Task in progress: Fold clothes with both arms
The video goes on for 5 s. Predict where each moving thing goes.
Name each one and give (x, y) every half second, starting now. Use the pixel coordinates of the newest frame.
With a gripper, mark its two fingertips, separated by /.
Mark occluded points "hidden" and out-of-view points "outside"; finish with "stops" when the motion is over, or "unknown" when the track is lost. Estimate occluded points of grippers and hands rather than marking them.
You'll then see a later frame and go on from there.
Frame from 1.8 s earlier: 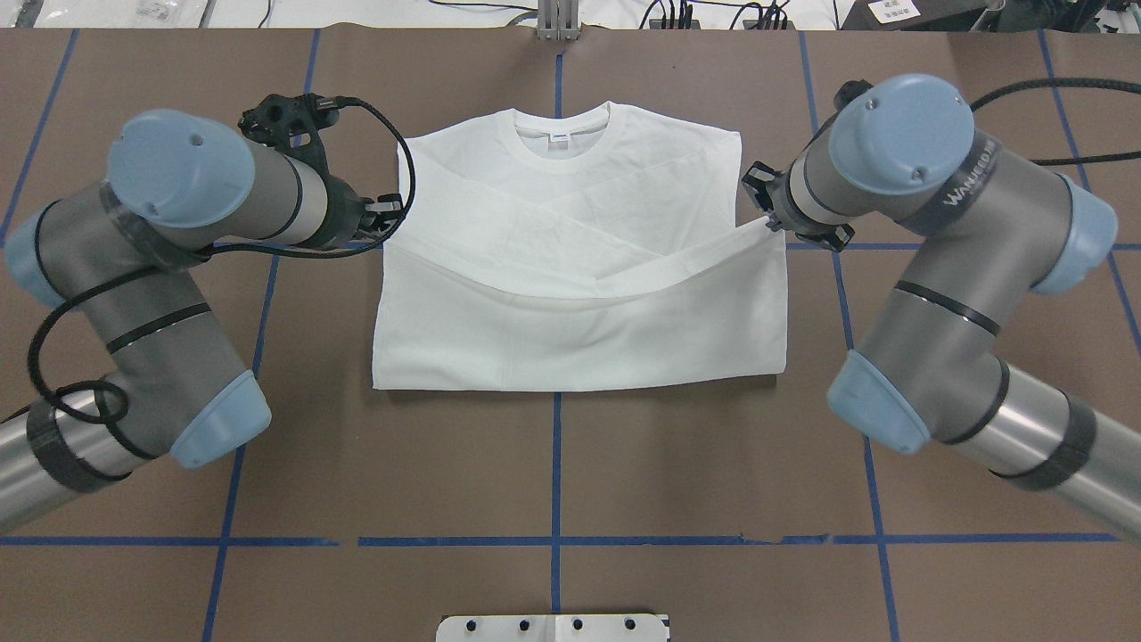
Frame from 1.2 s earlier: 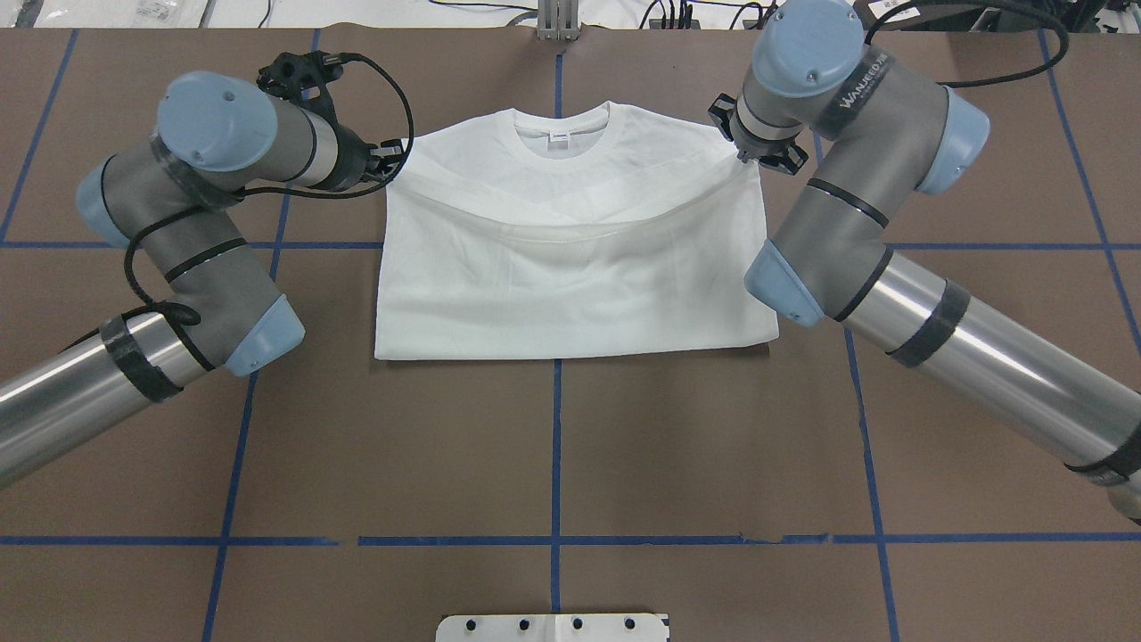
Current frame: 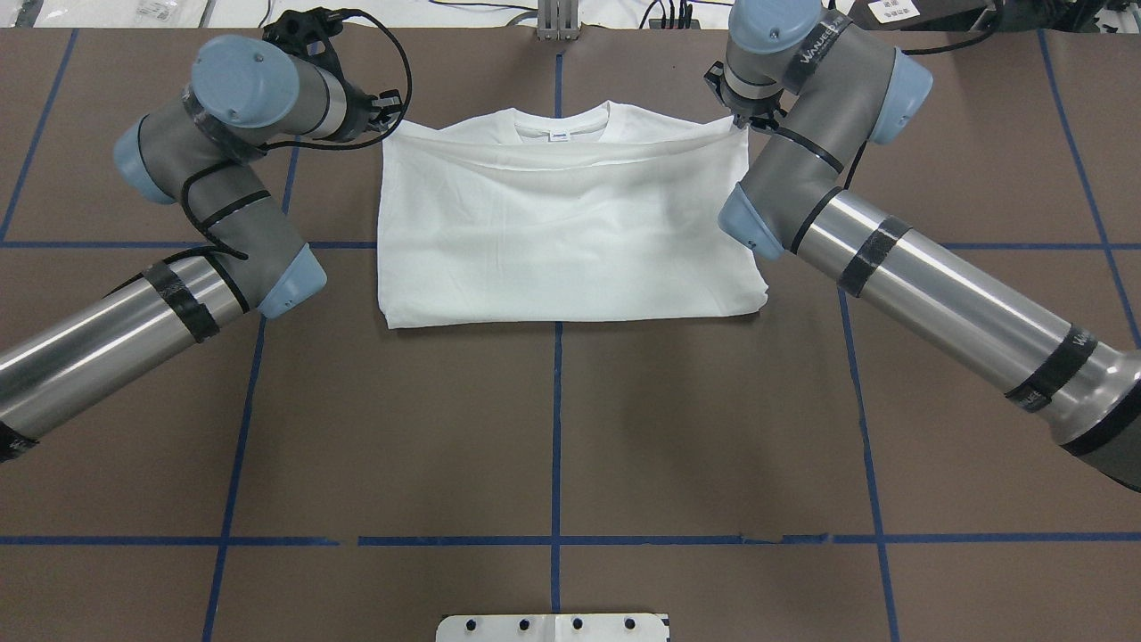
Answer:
white T-shirt: (567, 221) (567, 221) (567, 221) (567, 221) (567, 221) (567, 221) (583, 232) (626, 272) (677, 342) (692, 380) (692, 380)
robot's left gripper: (383, 124)/(383, 124) (370, 125)/(395, 118) (365, 119)/(396, 109) (366, 118)/(396, 109) (366, 118)/(396, 109) (365, 118)/(395, 109) (365, 118)/(395, 109) (379, 133)/(409, 123) (448, 249)/(479, 231) (453, 362)/(488, 337) (449, 388)/(485, 364)
robot's right gripper: (741, 121)/(743, 122) (731, 111)/(754, 130) (746, 170)/(778, 196) (747, 258)/(784, 295) (744, 281)/(777, 314) (745, 288)/(765, 308) (755, 294)/(756, 295) (814, 396)/(816, 397) (829, 542)/(832, 544) (817, 561)/(855, 586) (794, 409)/(858, 465)

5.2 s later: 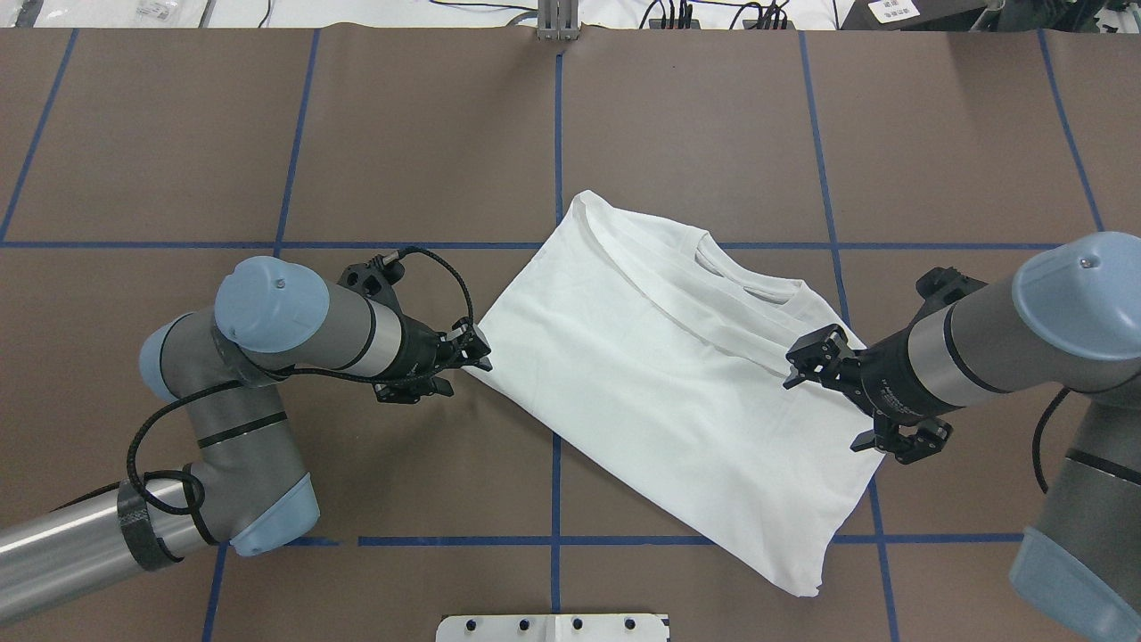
white T-shirt: (692, 380) (692, 380) (692, 380) (664, 362) (611, 327) (559, 292) (548, 274) (536, 256) (531, 248) stops
robot's left gripper: (452, 387)/(488, 364) (459, 375)/(489, 356) (464, 363)/(487, 348) (458, 327)/(459, 327) (416, 255)/(418, 255) (417, 130)/(418, 130) (418, 74)/(419, 73) (418, 65)/(444, 57) (381, 106)/(414, 95) (337, 136)/(369, 125) (324, 144)/(358, 132)
robot's right gripper: (790, 385)/(852, 441) (790, 378)/(850, 434) (790, 378)/(850, 434) (789, 378)/(849, 434) (782, 376)/(842, 432) (755, 348)/(813, 402) (746, 320)/(801, 374) (707, 324)/(762, 375) (646, 351)/(710, 383) (602, 362)/(671, 358) (601, 369)/(663, 346)

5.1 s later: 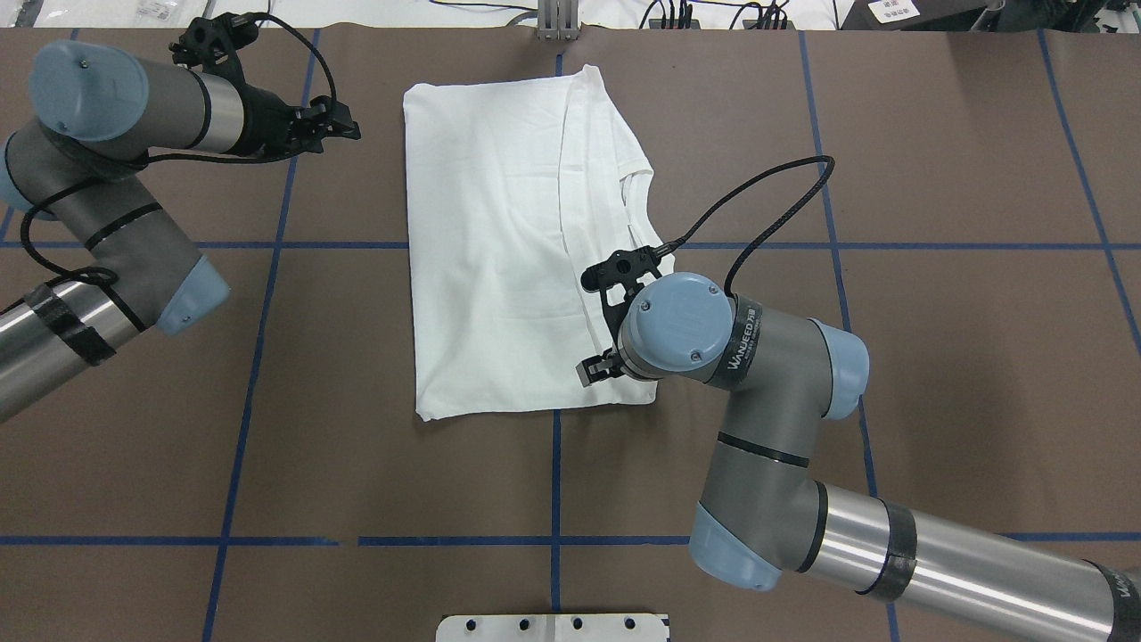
robot's left gripper: (323, 145)/(358, 132) (323, 145)/(358, 131) (320, 146)/(355, 132) (314, 148)/(351, 133) (312, 148)/(348, 134) (303, 157)/(340, 142) stops
robot's right gripper: (603, 369)/(664, 345) (610, 370)/(669, 344) (657, 354)/(714, 324) (711, 342)/(767, 308) (650, 320)/(708, 289) (613, 311)/(671, 282) (603, 311)/(659, 282) (616, 302)/(671, 273) (684, 270)/(736, 237) (677, 233)/(733, 202) (611, 228)/(671, 203)

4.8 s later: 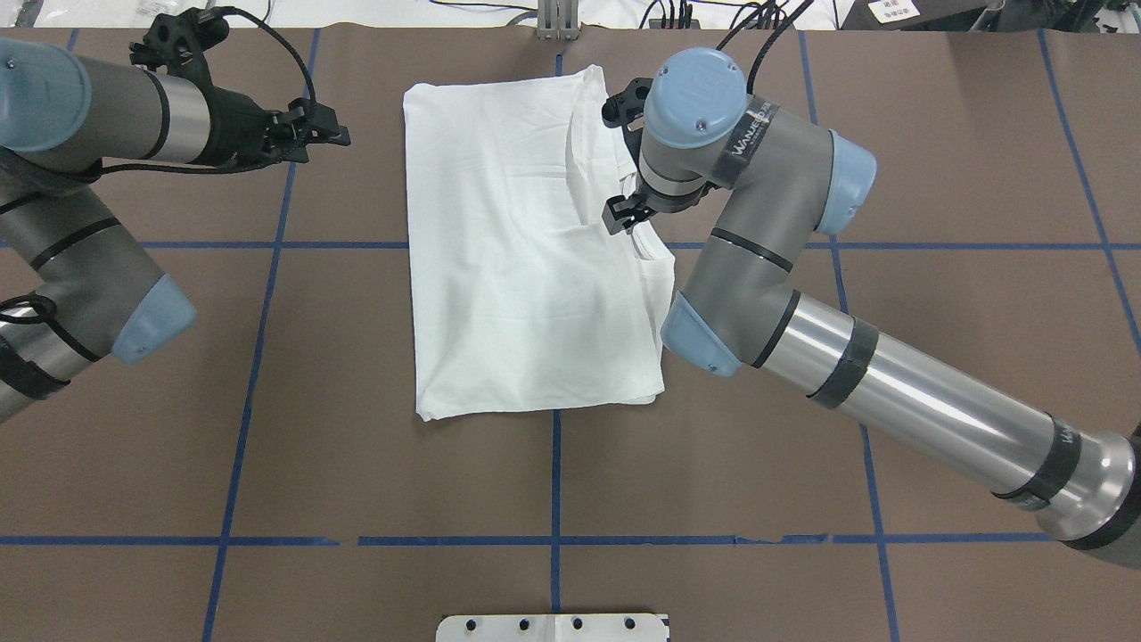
robot's right gripper: (631, 226)/(690, 199) (583, 224)/(642, 202) (581, 226)/(638, 204) (627, 202)/(683, 180) (655, 168)/(715, 155) (624, 234)/(686, 254) (611, 297)/(660, 343) (622, 327)/(666, 375) (626, 339)/(671, 386) (629, 346)/(673, 392) (627, 355)/(669, 398)

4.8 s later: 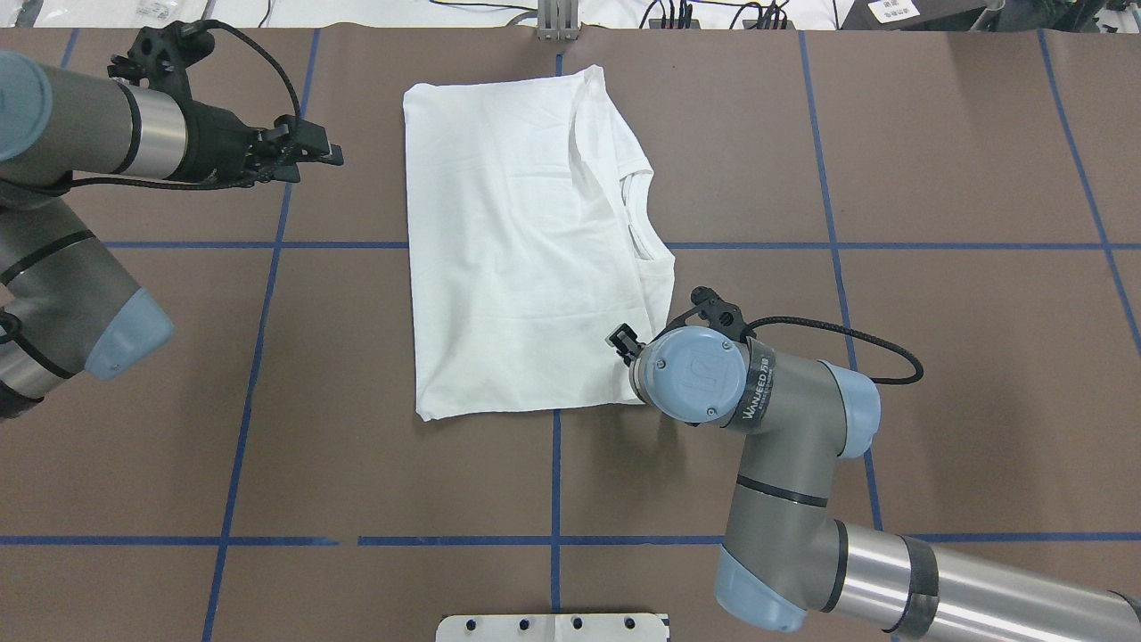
white T-shirt: (531, 248) (531, 248) (531, 248) (531, 248) (536, 253) (541, 259) (559, 290) (578, 327) stops
robot's left gripper: (301, 173)/(341, 157) (300, 173)/(340, 157) (296, 176)/(336, 160) (291, 178)/(333, 162) (291, 178)/(333, 162) (291, 181)/(333, 164) (337, 218)/(377, 190) (425, 351)/(467, 315) (433, 475)/(476, 439) (435, 514)/(477, 480) (438, 520)/(475, 491)
robot's right gripper: (627, 353)/(671, 396) (628, 359)/(663, 396) (626, 360)/(659, 395) (624, 359)/(648, 384) (632, 369)/(635, 371) (642, 371)/(645, 373) (657, 407)/(660, 410) (671, 456)/(675, 459) (674, 465)/(677, 467) stops

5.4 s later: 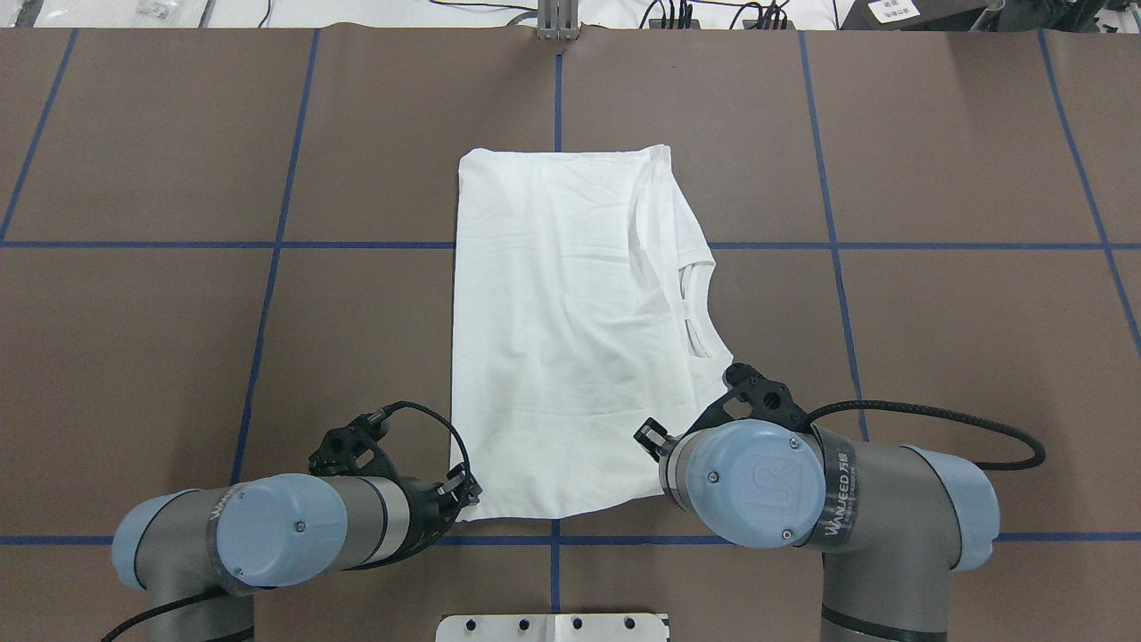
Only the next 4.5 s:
white T-shirt: (581, 335) (583, 340) (597, 365) (594, 336) (599, 310) (600, 292) (599, 278) (597, 266) stops
robot's left gripper: (451, 516)/(473, 498) (467, 508)/(468, 507) (487, 523)/(489, 522) (492, 424)/(494, 423) (489, 282)/(491, 281) (488, 218)/(489, 218) (474, 204)/(476, 202) (442, 174)/(473, 156) (378, 176)/(412, 171) (225, 161)/(259, 173)
robot's right gripper: (674, 466)/(677, 469) (672, 470)/(676, 473) (693, 497)/(696, 500) (697, 390)/(700, 393) (682, 262)/(685, 266) (672, 211)/(675, 214) (663, 183)/(667, 187) (683, 132)/(722, 153) (801, 102)/(862, 123) (1030, 116)/(1095, 125)

